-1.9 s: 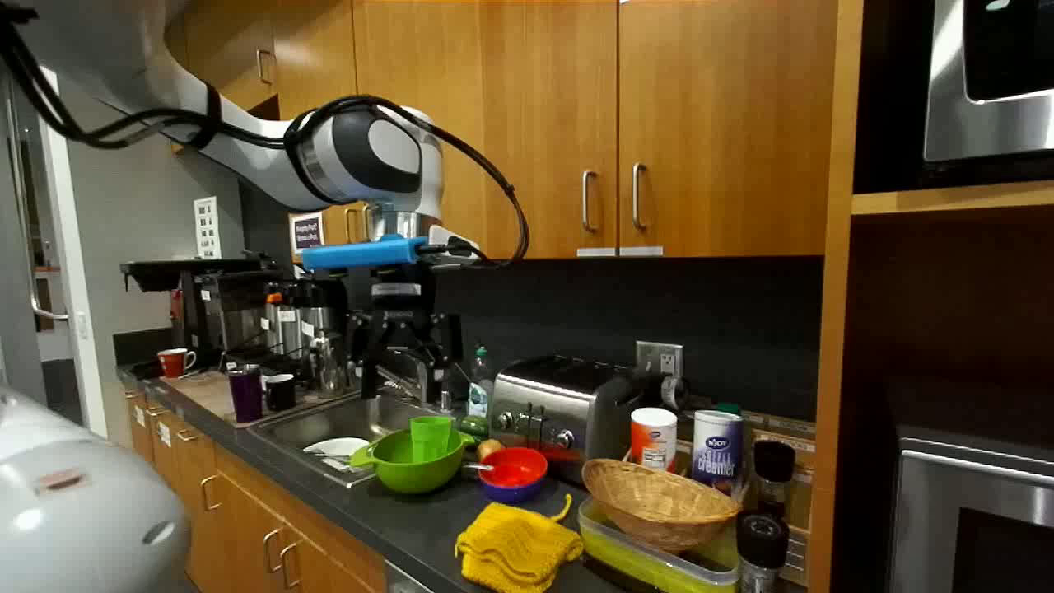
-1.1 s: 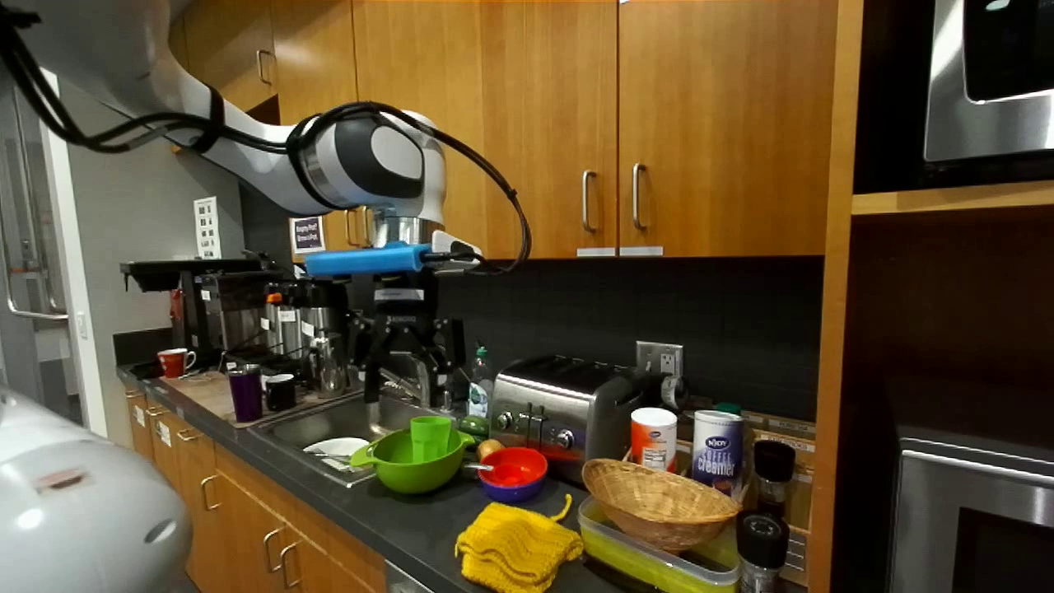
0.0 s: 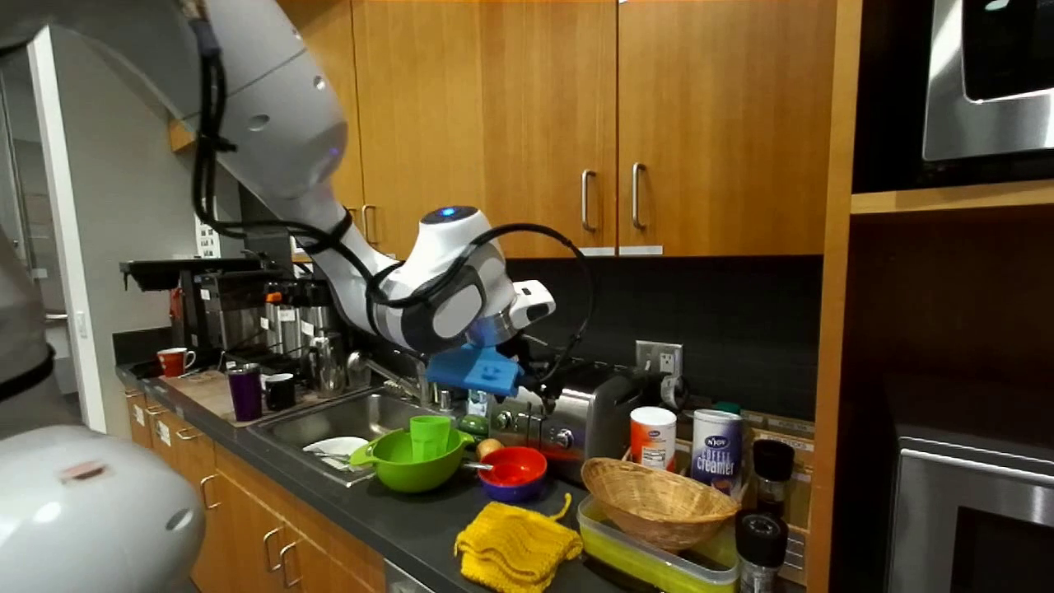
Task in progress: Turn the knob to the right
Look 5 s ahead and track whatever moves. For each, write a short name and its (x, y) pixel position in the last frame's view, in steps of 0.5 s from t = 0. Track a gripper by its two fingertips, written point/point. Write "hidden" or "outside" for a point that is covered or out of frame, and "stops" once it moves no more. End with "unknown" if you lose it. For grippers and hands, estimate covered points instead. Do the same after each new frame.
gripper: (550, 408)/(504, 400) (542, 412)/(501, 401) (547, 408)/(507, 398) (543, 400)/(506, 385) (544, 409)/(508, 388) (559, 429)/(520, 406) (562, 424)/(522, 406) (561, 424)/(519, 410) (567, 426)/(525, 415) stops

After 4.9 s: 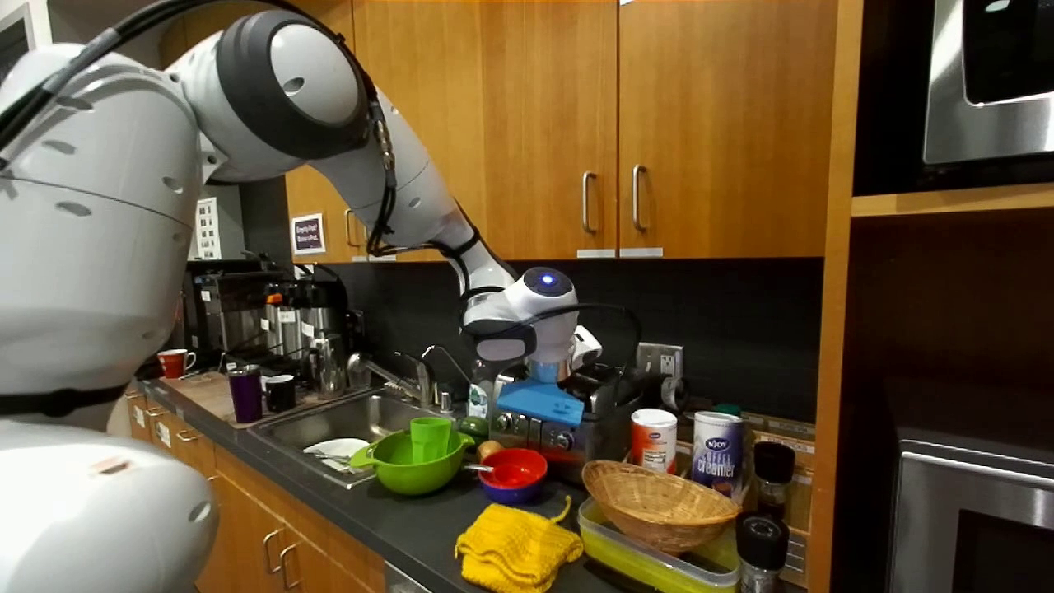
gripper: (571, 425)/(529, 415) (572, 431)/(531, 415) (568, 425)/(532, 401) (569, 433)/(535, 406) (572, 439)/(539, 411) (575, 443)/(543, 415) (577, 447)/(544, 418) (574, 449)/(543, 420) (568, 450)/(540, 423) (568, 450)/(541, 424) (567, 450)/(553, 437)

